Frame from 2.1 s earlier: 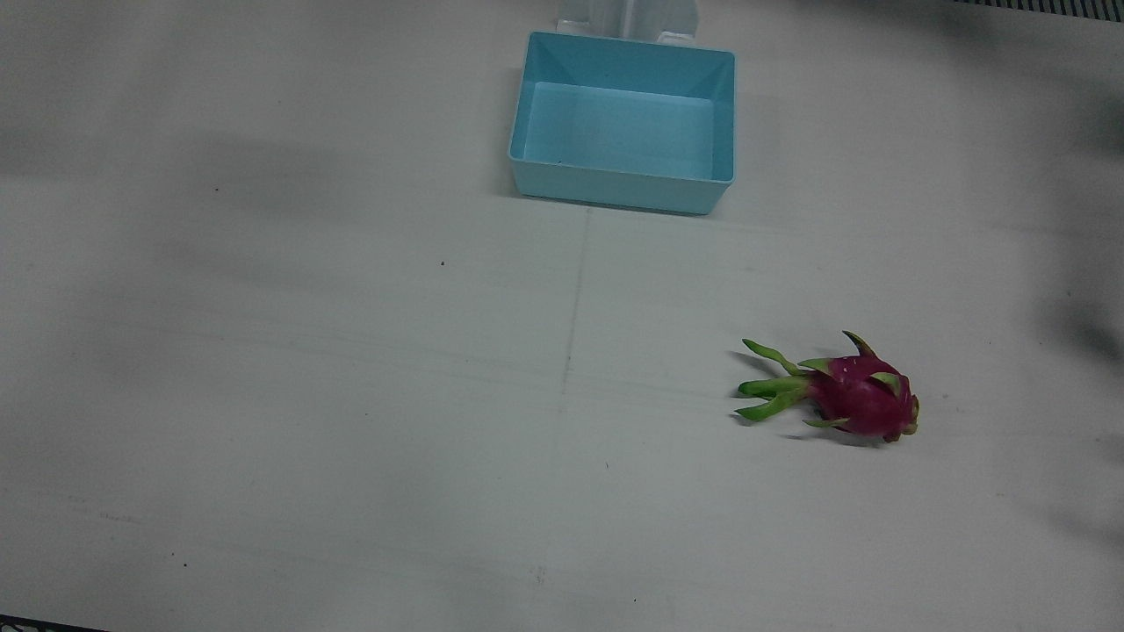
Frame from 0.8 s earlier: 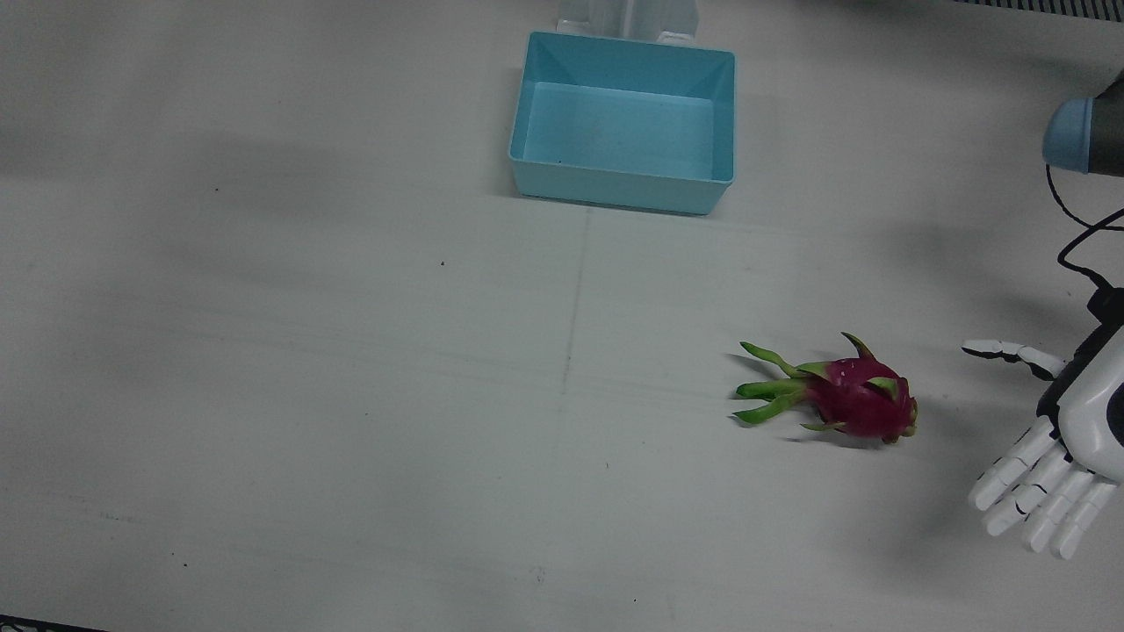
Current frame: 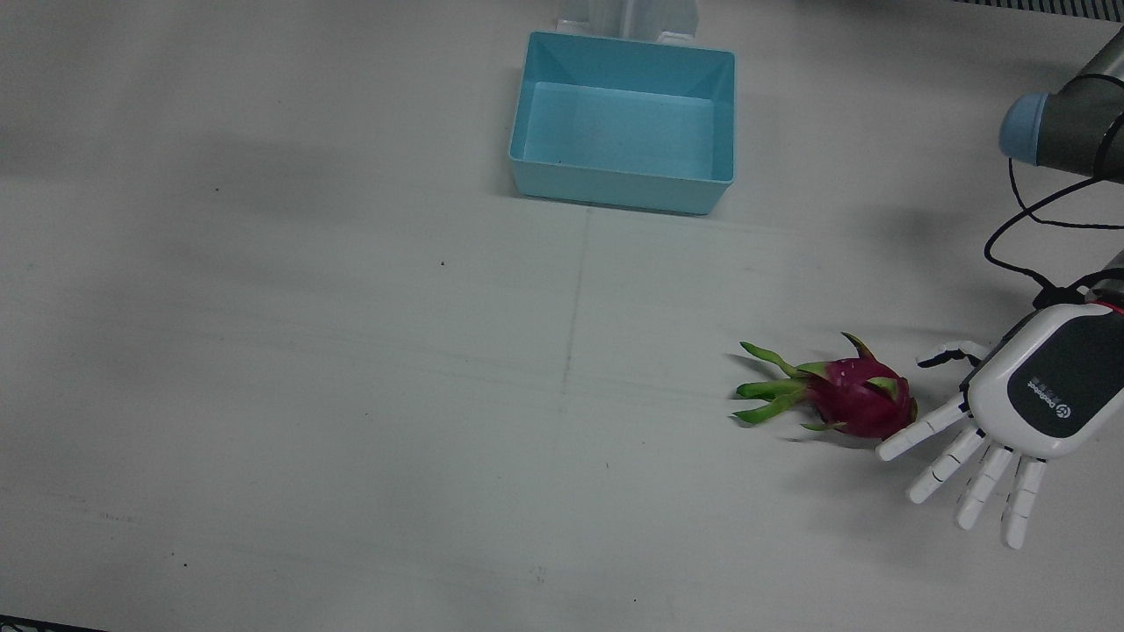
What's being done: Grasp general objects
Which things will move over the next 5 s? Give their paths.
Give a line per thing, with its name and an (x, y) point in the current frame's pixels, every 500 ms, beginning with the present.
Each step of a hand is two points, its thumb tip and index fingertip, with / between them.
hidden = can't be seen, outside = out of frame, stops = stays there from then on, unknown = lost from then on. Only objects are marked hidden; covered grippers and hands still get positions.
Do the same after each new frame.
pink dragon fruit with green leaves: (841, 393) (841, 393) (841, 393) (841, 389) (840, 381) (832, 382) (824, 382) (819, 385) (816, 391) (806, 385) (795, 378)
white five-fingered robot hand: (920, 363)/(882, 453) (906, 364)/(866, 458) (892, 365)/(850, 462) (885, 356)/(855, 456) (886, 341)/(881, 436) (884, 362)/(879, 431) (881, 382)/(877, 426) (873, 388)/(854, 435) (856, 377)/(802, 461) (824, 367)/(778, 448) (791, 357)/(755, 435)

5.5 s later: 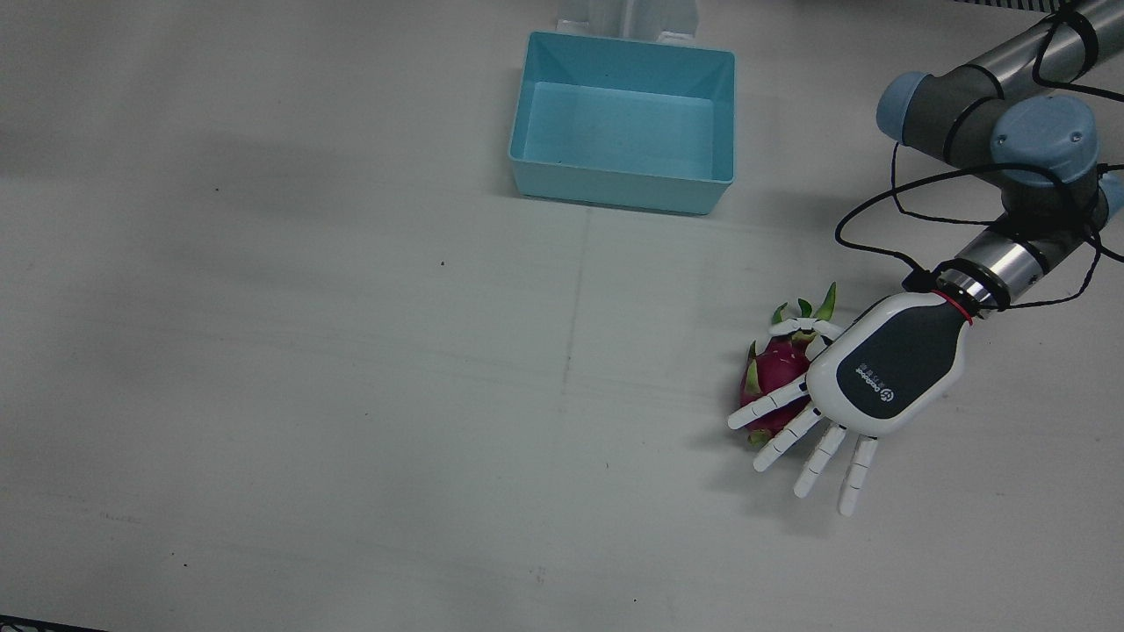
pink dragon fruit with green leaves: (785, 372) (755, 363) (724, 353) (723, 357) (727, 364) (729, 365) (730, 365) (736, 368) (758, 380) (762, 375) (757, 360)
white five-fingered robot hand: (760, 348)/(732, 423) (770, 320)/(723, 418) (780, 293)/(713, 413) (742, 265)/(667, 384) (708, 246)/(628, 361) (726, 261)/(648, 384) (732, 273)/(649, 392) (739, 291)/(647, 395) (751, 327)/(650, 396) (750, 334)/(654, 397) (743, 325)/(657, 396)

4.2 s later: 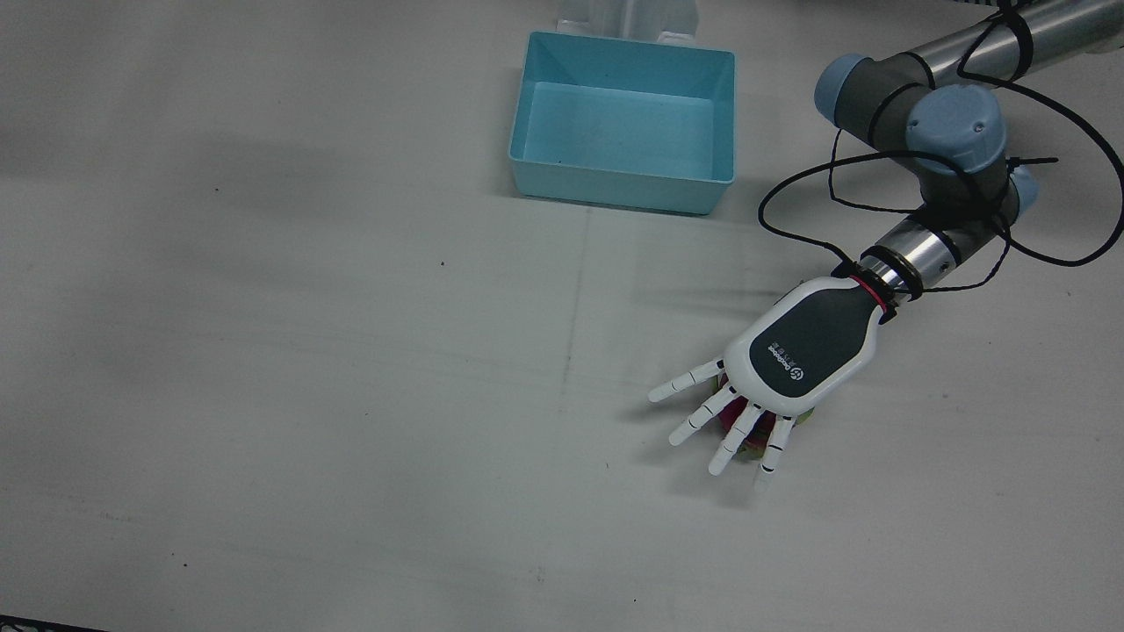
pink dragon fruit with green leaves: (766, 384) (760, 369) (757, 359) (756, 358) (754, 355) (747, 351) stops
white five-fingered robot hand: (755, 341)/(652, 397) (747, 331)/(655, 397) (744, 323)/(661, 393) (745, 319)/(673, 383) (745, 314)/(683, 373) (737, 307)/(688, 361) (730, 299)/(694, 349) (729, 298)/(688, 352) (732, 300)/(675, 366) (735, 302)/(662, 379) (740, 305)/(664, 383)

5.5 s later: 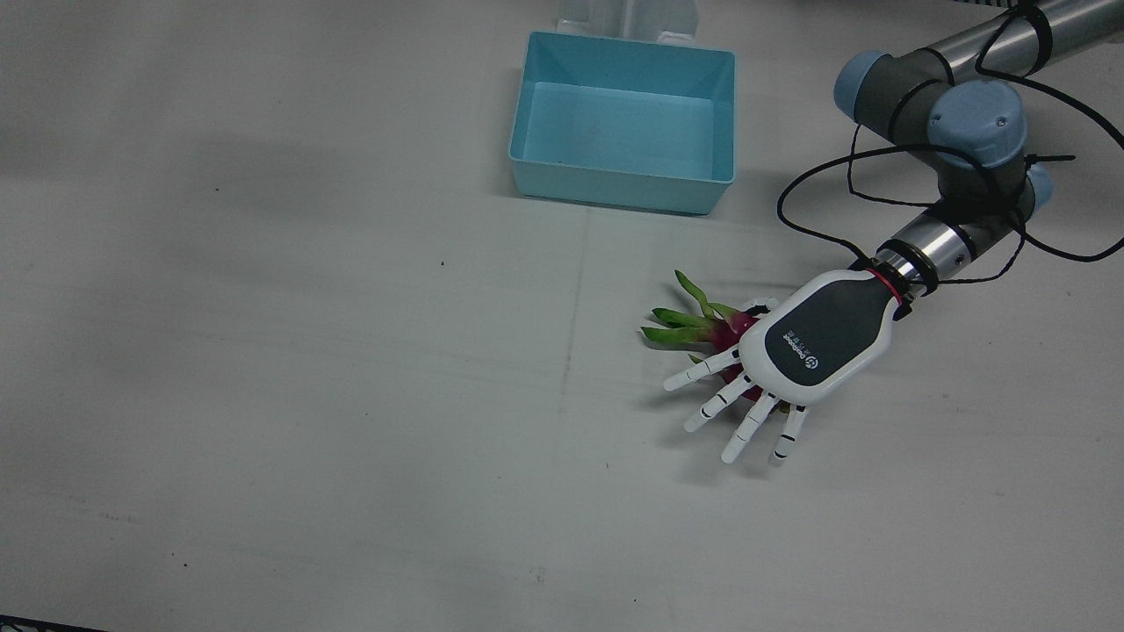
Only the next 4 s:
pink dragon fruit with green leaves: (741, 351) (749, 349) (757, 347) (732, 317) (686, 269) (639, 222) (628, 170) (637, 123) (642, 99)
white five-fingered robot hand: (745, 309)/(667, 386) (748, 306)/(690, 384) (752, 303)/(713, 382) (726, 274)/(692, 354) (682, 229)/(643, 309) (638, 184)/(594, 264) (626, 132)/(578, 213) (633, 83)/(583, 164) (638, 55)/(589, 136)

